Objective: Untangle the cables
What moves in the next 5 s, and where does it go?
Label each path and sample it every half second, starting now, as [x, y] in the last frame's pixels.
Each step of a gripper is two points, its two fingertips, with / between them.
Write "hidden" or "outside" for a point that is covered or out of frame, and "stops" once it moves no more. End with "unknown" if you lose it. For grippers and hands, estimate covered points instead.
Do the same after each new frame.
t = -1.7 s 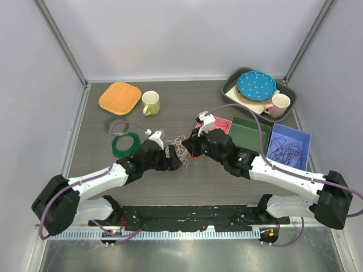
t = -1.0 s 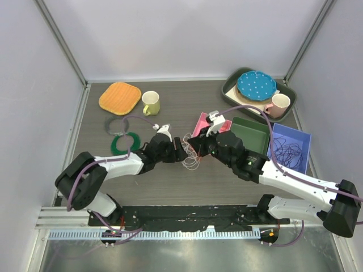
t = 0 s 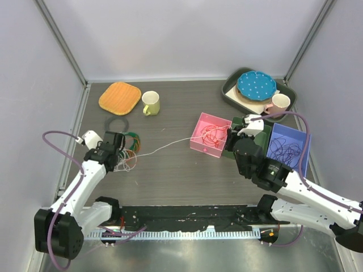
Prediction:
white cable: [164, 146] [166, 146] [168, 151] [173, 153] [176, 147] [171, 146] [165, 148] [168, 148] [172, 150] [177, 147] [185, 135]
white cable: [124, 160] [124, 159] [129, 161] [138, 162] [148, 160] [148, 161] [142, 162] [141, 163] [142, 164] [144, 163] [148, 163]
white cable: [123, 160] [123, 159] [128, 161] [136, 161] [146, 159] [146, 160] [140, 162] [139, 163] [140, 164] [143, 163] [146, 162]
orange cable: [132, 149] [133, 154] [139, 157] [147, 159] [152, 159] [154, 158] [157, 157] [157, 158] [158, 160] [159, 158] [161, 157]
robot's left gripper: [107, 160]/[107, 159] [102, 168]/[114, 155] [119, 155]/[133, 143] [159, 155]/[173, 154] [182, 149]/[182, 149] [172, 127]/[172, 127] [177, 129]/[177, 129] [183, 139]/[183, 139] [177, 143]/[183, 148] [149, 148]/[163, 148] [150, 159]/[168, 155]
robot's right gripper: [229, 130]/[230, 130] [238, 129]/[239, 129] [210, 134]/[211, 134] [199, 132]/[199, 132] [203, 130]/[204, 130] [188, 145]/[198, 138] [177, 154]/[184, 143] [175, 148]/[183, 138] [181, 138]/[182, 138] [187, 136]/[187, 136] [194, 92]/[194, 92]

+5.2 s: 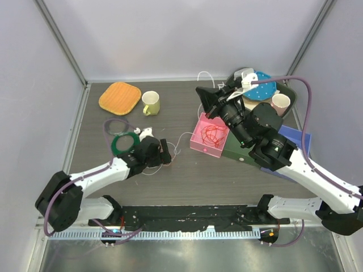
white cable: [190, 128] [210, 126] [214, 122] [218, 118] [231, 107] [256, 103] [244, 125] [247, 132] [245, 135] stops
white cable: [150, 162] [137, 166] [133, 166] [129, 165] [126, 165] stops
white cable: [149, 162] [135, 166] [131, 166] [127, 166] [125, 166] stops
orange cable: [162, 157] [149, 158] [146, 157] [142, 157] stops
robot's left gripper: [152, 160]/[170, 156] [137, 159]/[153, 152] [125, 163]/[140, 152] [124, 151]/[140, 140] [119, 153]/[135, 142] [121, 155]/[137, 144] [122, 156]/[138, 144] [123, 157]/[139, 146] [125, 158]/[140, 147] [117, 163]/[133, 150] [122, 161]/[131, 154]
robot's right gripper: [198, 87]/[199, 87] [241, 66]/[241, 66] [277, 60]/[278, 60] [258, 62]/[258, 62] [257, 64]/[257, 64] [259, 74]/[259, 74] [251, 88]/[251, 88] [248, 114]/[248, 114] [244, 129]/[248, 131] [230, 127]/[248, 132] [201, 141]/[215, 138]

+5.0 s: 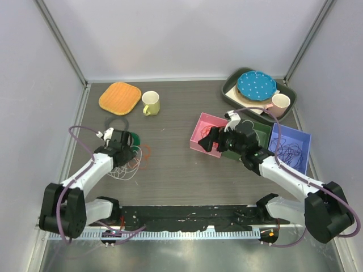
white cable: [125, 164] [150, 160] [159, 163] [161, 158] [166, 145] [166, 145] [174, 146] [174, 145] [175, 144] [175, 140] [171, 136]
white cable: [124, 165] [148, 161] [157, 164] [153, 162] [137, 158] [138, 158] [146, 160] [146, 160] [146, 160] [147, 161] [149, 161]
orange cable: [140, 157] [160, 155] [168, 161] [163, 158] [145, 156] [148, 159] [163, 158] [164, 158] [164, 158] [166, 157] [171, 154]
robot's left gripper: [125, 160]/[131, 156] [154, 156]/[155, 156] [163, 155]/[164, 155] [154, 154]/[154, 154] [123, 155]/[124, 155] [128, 156]/[129, 155] [121, 158]/[134, 145] [155, 150]/[171, 151] [160, 147]/[175, 149] [169, 144]/[174, 145] [169, 122]/[169, 122]
robot's right gripper: [199, 142]/[213, 139] [173, 153]/[186, 145] [169, 156]/[175, 154] [176, 152]/[177, 152] [220, 127]/[221, 127] [248, 115]/[248, 115] [223, 109]/[223, 109] [198, 115]/[198, 115] [207, 110]/[207, 110] [210, 108]/[211, 107] [206, 125]/[206, 125]

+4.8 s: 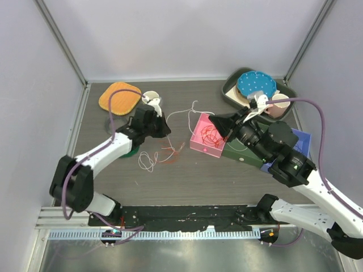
white cable: [172, 133] [168, 145] [165, 150] [163, 151] [163, 151] [172, 150] [187, 148] [197, 147] [205, 140] [229, 130] [250, 126]
white cable: [149, 161] [151, 160] [155, 161] [157, 161] [157, 161] [165, 160] [180, 158] [190, 157] [190, 158] [188, 164] [186, 170]
orange cable: [171, 154] [170, 155] [174, 163] [176, 167] [176, 166] [182, 165] [192, 164] [198, 164] [197, 167] [193, 170] [190, 172]
robot's left gripper: [170, 131]/[170, 131] [166, 120]/[166, 120] [169, 133]/[169, 133] [166, 133]/[167, 133] [167, 134]/[167, 134] [158, 149]/[169, 144] [167, 158]/[180, 159] [187, 160]/[199, 167] [201, 160]/[201, 161] [181, 162]/[182, 162] [162, 170]/[162, 170]
robot's right gripper: [210, 116]/[210, 116] [189, 140]/[189, 139] [170, 140]/[170, 140] [165, 146]/[167, 144] [166, 142]/[166, 141] [176, 137]/[177, 137] [196, 129]/[196, 129] [195, 133]/[195, 133] [202, 129]/[202, 129] [231, 111]/[231, 111] [243, 103]/[243, 103]

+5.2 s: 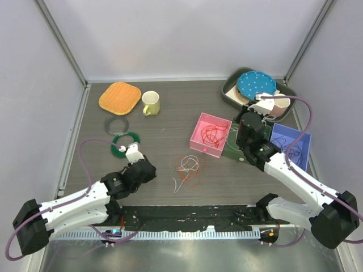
white cable: [251, 127] [251, 130] [251, 134] stops
white cable: [186, 170] [186, 170] [186, 170] [186, 171] [183, 174] [169, 177] [170, 174] [174, 163] [199, 143] [243, 119] [245, 114]
orange cable: [190, 172] [190, 172] [190, 172] [190, 173] [188, 176] [175, 180] [173, 180] [168, 181] [158, 178] [144, 171] [140, 172]
robot's left gripper: [153, 168]/[155, 167] [151, 168]/[167, 164] [160, 170]/[177, 168] [175, 168]/[189, 167] [175, 165]/[175, 165] [160, 170]/[160, 170] [158, 171]/[159, 171] [152, 171]/[153, 171] [127, 170]/[127, 170] [122, 172]/[122, 171] [126, 170]/[126, 170]
robot's right gripper: [248, 105]/[248, 105] [248, 124]/[248, 124] [237, 130]/[252, 136] [226, 134]/[242, 136] [190, 157]/[204, 150] [179, 168]/[191, 160] [178, 176]/[182, 172] [186, 155]/[186, 155] [220, 135]/[220, 135] [257, 119]/[258, 119] [260, 107]/[260, 107]

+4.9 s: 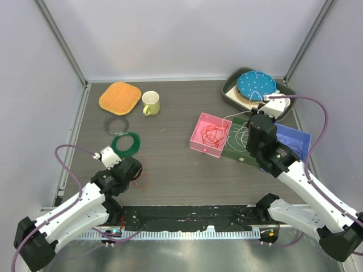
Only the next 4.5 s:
white cable: [245, 112] [246, 123] [248, 132] [248, 135] stops
orange cable: [140, 172] [141, 172] [142, 172] [142, 172] [144, 172] [152, 172] [162, 173] [167, 174] [167, 175] [171, 172]
robot's left gripper: [125, 171]/[125, 171] [126, 170]/[127, 169] [127, 171]/[127, 170] [127, 170]/[128, 170] [129, 170]/[130, 170] [148, 166]/[149, 166] [154, 167]/[170, 162] [125, 170]/[140, 158] [118, 176]/[133, 163] [119, 176]/[133, 163]
robot's right gripper: [260, 110]/[261, 110] [260, 105]/[260, 105] [258, 126]/[258, 126] [250, 143]/[250, 143] [243, 133]/[259, 140] [202, 142]/[219, 136] [178, 173]/[188, 159] [161, 163]/[177, 154] [157, 167]/[171, 161] [170, 156]/[171, 156]

